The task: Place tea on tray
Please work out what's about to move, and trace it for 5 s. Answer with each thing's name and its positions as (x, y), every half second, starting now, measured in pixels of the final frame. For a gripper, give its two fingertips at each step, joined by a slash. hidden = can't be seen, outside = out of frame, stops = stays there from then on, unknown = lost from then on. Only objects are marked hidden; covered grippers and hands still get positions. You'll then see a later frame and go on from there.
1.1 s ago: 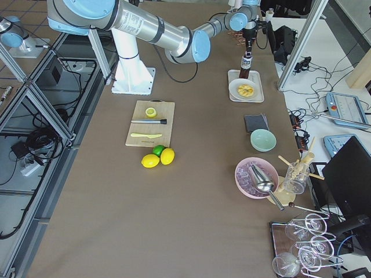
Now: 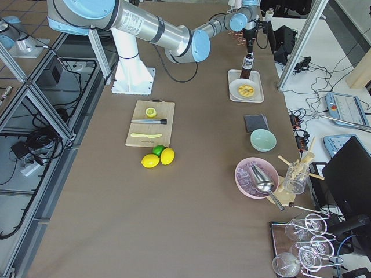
robot's right gripper: (248, 44)/(249, 52) (243, 26)/(244, 35) (237, 51)/(240, 59) (223, 104)/(228, 117) (206, 148)/(207, 165) (196, 164)/(196, 183) (187, 173)/(186, 193) (196, 191)/(196, 212) (207, 184)/(207, 205) (209, 177)/(209, 197) (211, 175)/(211, 195)

